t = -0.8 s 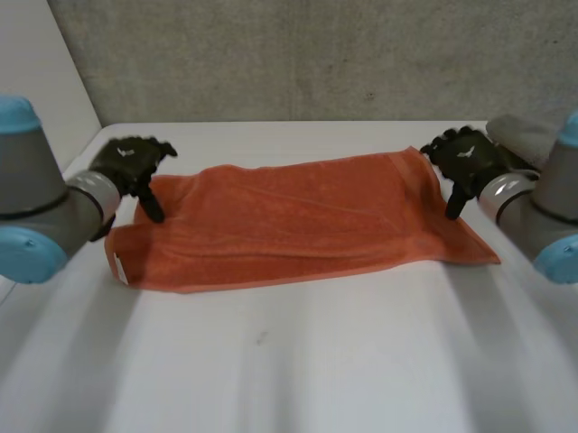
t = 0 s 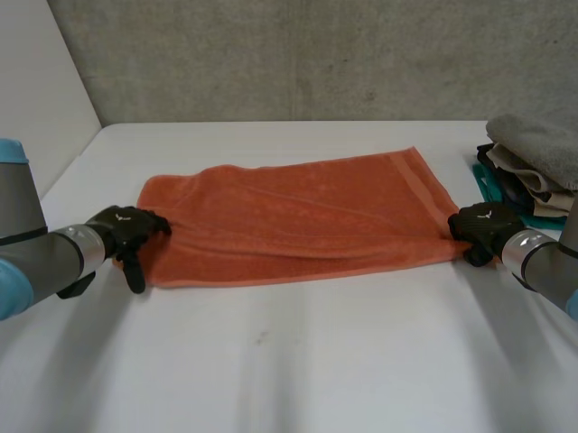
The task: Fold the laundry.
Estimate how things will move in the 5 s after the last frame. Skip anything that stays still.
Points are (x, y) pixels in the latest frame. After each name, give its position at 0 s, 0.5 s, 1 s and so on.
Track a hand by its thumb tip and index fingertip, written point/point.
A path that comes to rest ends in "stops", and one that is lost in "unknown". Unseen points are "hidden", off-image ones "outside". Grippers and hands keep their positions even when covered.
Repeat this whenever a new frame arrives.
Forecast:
orange towel: (307, 220) (306, 219) (300, 225) (318, 260) (312, 54) (303, 204) (296, 252) (289, 234) (294, 235) stops
left robot hand: (138, 290)/(169, 232) (140, 266)/(164, 230) (127, 247)/(143, 226) (116, 224)/(129, 209) (82, 33)/(90, 22) (89, 236)/(107, 216) (103, 281)/(121, 247) (121, 219)/(133, 170) (138, 262)/(172, 204) (146, 235)/(170, 184) (152, 229)/(173, 187)
right robot hand: (470, 258)/(455, 236) (467, 259)/(452, 237) (485, 272)/(467, 252) (498, 255)/(471, 233) (511, 50)/(506, 15) (524, 240)/(501, 216) (493, 268)/(468, 243) (432, 189)/(416, 153) (443, 228)/(423, 170) (456, 253)/(434, 195) (456, 256)/(434, 196)

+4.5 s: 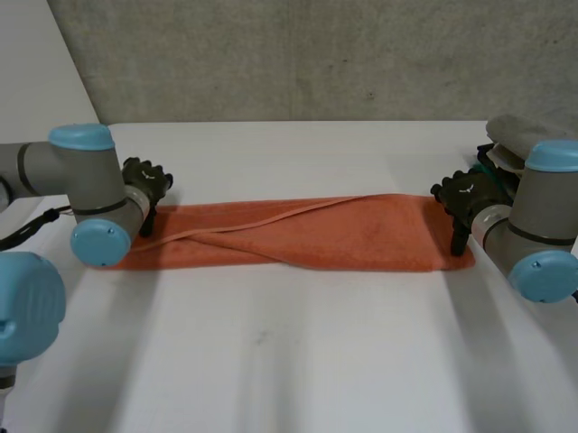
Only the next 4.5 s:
orange towel: (294, 235) (294, 234) (294, 234) (294, 234) (281, 227) (273, 149) (286, 94) (290, 186) (289, 204) (285, 207)
left robot hand: (146, 235)/(170, 184) (152, 229)/(173, 187) (157, 223)/(176, 190) (163, 217)/(179, 193) (146, 203)/(166, 178) (122, 193)/(152, 161) outside (107, 216)/(119, 197) (100, 244)/(113, 225) (92, 251)/(106, 232)
right robot hand: (456, 253)/(434, 195) (456, 256)/(434, 196) (457, 258)/(433, 198) (457, 261)/(432, 199) (412, 233)/(387, 179) (364, 223)/(343, 183) outside (448, 229)/(441, 210) (463, 251)/(456, 233) (464, 253)/(457, 235)

